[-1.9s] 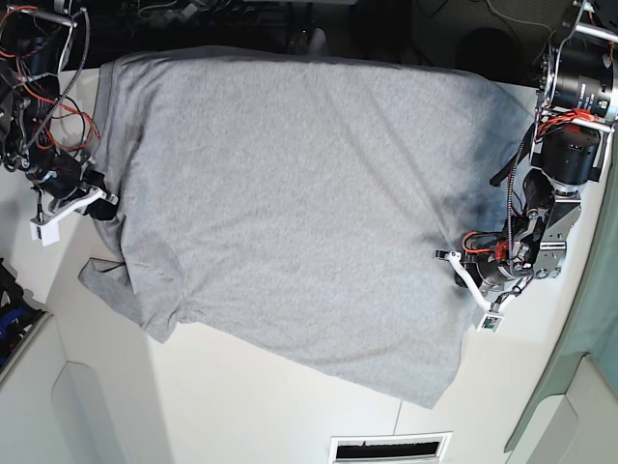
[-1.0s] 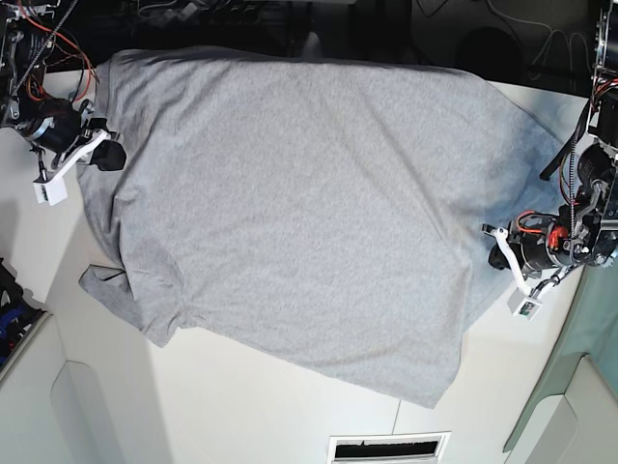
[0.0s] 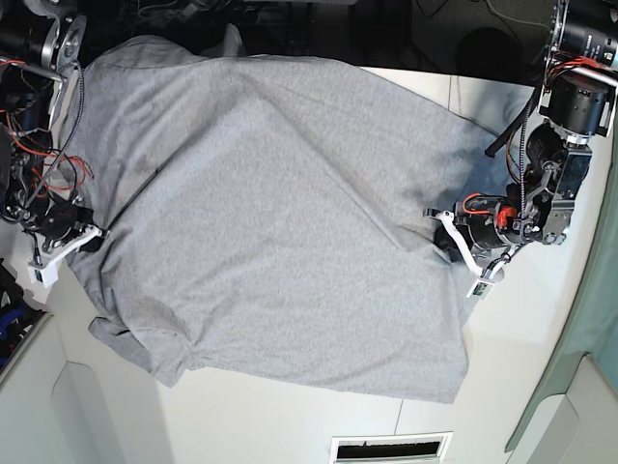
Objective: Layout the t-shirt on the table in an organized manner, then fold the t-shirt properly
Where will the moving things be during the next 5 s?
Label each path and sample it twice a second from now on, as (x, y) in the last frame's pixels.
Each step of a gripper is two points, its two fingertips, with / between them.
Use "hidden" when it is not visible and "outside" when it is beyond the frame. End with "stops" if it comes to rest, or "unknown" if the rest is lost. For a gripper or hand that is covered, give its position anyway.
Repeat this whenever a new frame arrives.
grey t-shirt: (282, 215) (282, 216) (281, 217) (277, 223) (273, 239) (271, 239) (271, 239) (271, 239) (271, 239) (271, 238) (262, 226)
robot's left gripper: (427, 236)/(426, 236) (464, 267)/(463, 266) (492, 195)/(491, 195) (490, 170)/(489, 169) (462, 165)/(461, 165) (507, 198)/(492, 192) (506, 164)/(490, 156) (516, 153)/(498, 145) (526, 138)/(510, 133) (508, 116)/(507, 115) (498, 143)/(497, 143)
robot's right gripper: (101, 246)/(101, 246) (98, 250)/(98, 250) (113, 133)/(113, 133) (100, 174)/(99, 174) (90, 246)/(90, 246) (40, 196)/(30, 193) (42, 121)/(24, 117) (119, 114)/(101, 111) (129, 115)/(111, 112) (126, 107)/(122, 107) (93, 102)/(93, 102)

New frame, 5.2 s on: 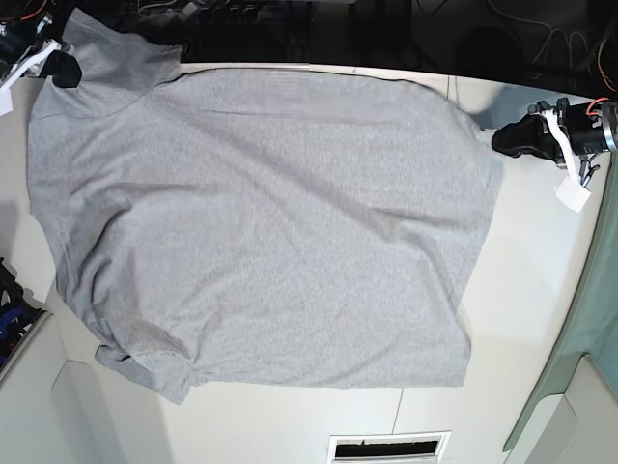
grey t-shirt: (257, 218) (256, 235) (256, 252) (255, 269) (255, 269) (255, 269) (255, 269) (255, 267) (254, 242) (251, 216) (250, 205)
robot's left gripper: (492, 144)/(491, 144) (519, 175)/(519, 175) (513, 217)/(512, 216) (496, 234)/(496, 234) (489, 210)/(476, 206) (491, 190)/(470, 185) (498, 189)/(476, 192) (478, 185)/(477, 185) (493, 142)/(492, 141) (493, 139)/(476, 132) (483, 176)/(465, 164)
robot's right gripper: (76, 86)/(75, 86) (35, 121)/(34, 121) (55, 211)/(54, 211) (86, 260)/(86, 259) (58, 238)/(39, 229) (15, 200)/outside (43, 192)/(26, 174) (53, 196)/(53, 195) (35, 142)/(34, 141) (36, 137)/(25, 127) outside

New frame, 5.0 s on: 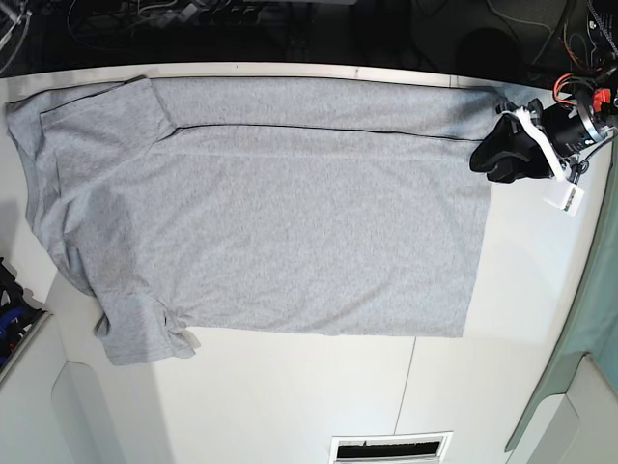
grey t-shirt: (250, 205) (250, 205) (250, 205) (250, 202) (251, 198) (251, 195) (248, 175) (247, 171) (248, 171) (252, 168) (258, 156)
robot's left gripper: (483, 176)/(465, 164) (508, 194)/(483, 178) (520, 257)/(498, 256) (477, 273)/(455, 278) (446, 270)/(445, 270) (472, 258)/(471, 258) (464, 205)/(463, 205) (464, 202)/(463, 202) (464, 202)/(463, 202) (477, 210)/(476, 210) (472, 189)/(471, 189)
robot's right gripper: outside (46, 284)/(28, 275) (67, 263)/(49, 256) (74, 263)/(56, 257) (60, 267)/(60, 267) (21, 243)/(20, 243) (18, 202)/outside (52, 293)/(29, 281) (124, 271)/(117, 270) (105, 276)/(104, 275) (54, 204)/(52, 204)

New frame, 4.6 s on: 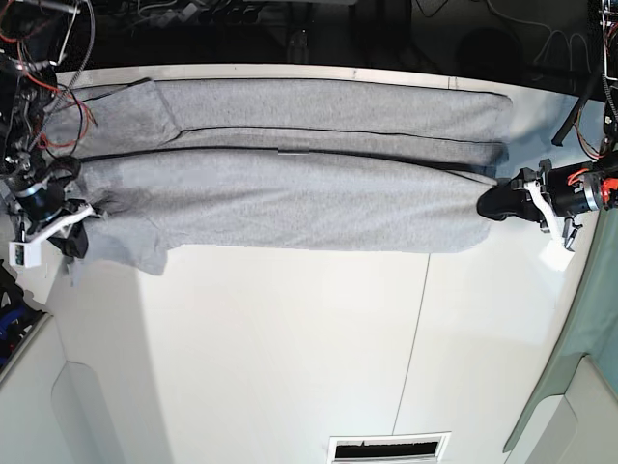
grey t-shirt: (253, 167) (259, 154) (265, 140) (265, 140) (265, 140) (265, 140) (265, 140) (263, 137) (240, 136) (216, 135) (202, 135)
robot's left gripper: (476, 209)/(474, 208) (476, 181)/(475, 180) (492, 163)/(473, 152) (512, 166)/(487, 158) (516, 174)/(492, 168) (505, 165)/(475, 157) (510, 150)/(480, 143) (468, 133)/(459, 131) (471, 174)/(468, 172) (294, 135)/(290, 131) (233, 142)/(209, 122)
robot's right gripper: (87, 263)/(85, 262) (56, 188)/(54, 188) (94, 159)/(69, 157) (94, 160)/(69, 158) (95, 158)/(70, 156) (95, 159)/(71, 157) (95, 159)/(71, 157) (95, 160)/(71, 158) (95, 161)/(71, 158) (96, 160)/(71, 158) (42, 169)/(21, 162)

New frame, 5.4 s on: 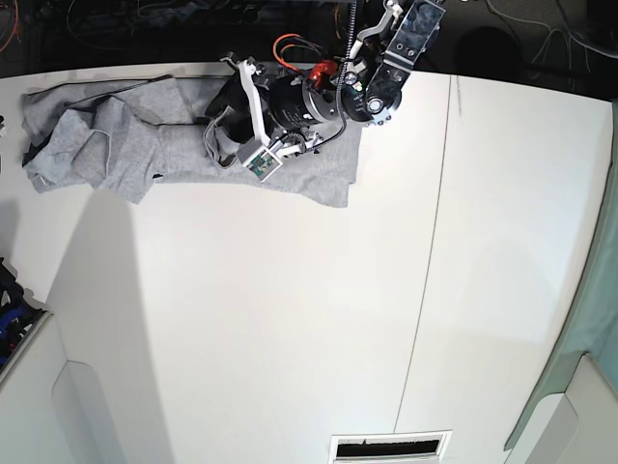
grey t-shirt: (200, 135) (199, 132) (198, 130) (198, 130) (198, 129) (189, 131) (164, 146) (200, 153) (222, 148) (224, 148) (226, 157)
robot's left gripper: (223, 137)/(198, 113) (220, 137)/(193, 109) (169, 150)/(146, 116) (216, 184)/(190, 154) (216, 183)/(189, 153) (235, 200)/(206, 174) (349, 198)/(319, 183) (357, 172)/(328, 157) (382, 196)/(362, 189) (215, 77)/(213, 73) (261, 94)/(259, 91)
robot's right gripper: outside (59, 151)/(58, 151) (35, 172)/(35, 172) outside (53, 162)/(38, 146) (55, 148)/(53, 147) (19, 213)/(17, 212) (209, 194)/(206, 195) (274, 213)/(241, 228) (157, 292)/(157, 292) (169, 229)/(169, 229)

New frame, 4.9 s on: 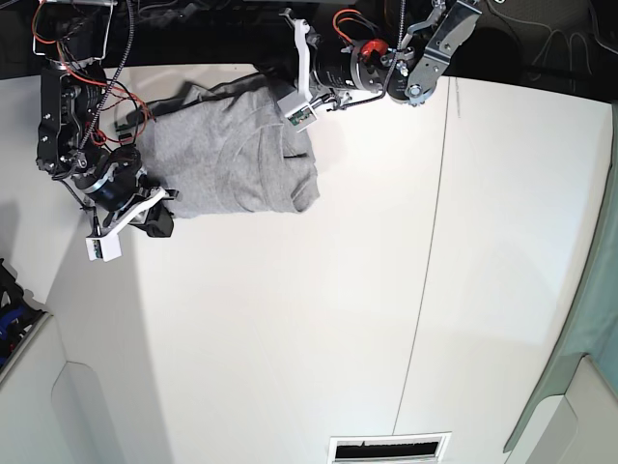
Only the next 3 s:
grey t-shirt: (223, 149) (238, 191) (259, 191) (261, 190) stops
robot's left gripper: (253, 71)/(251, 68) (293, 205)/(291, 203) (296, 226)/(293, 224) (260, 248)/(258, 246) (236, 182)/(234, 180) (223, 200)/(221, 197) (347, 53)/(345, 51)
robot's right gripper: (172, 236)/(172, 236) (173, 194)/(172, 194) (218, 183)/(218, 183) (135, 199)/(135, 199) (87, 204)/(87, 204) (73, 186)/(73, 186) (83, 85)/(83, 85)

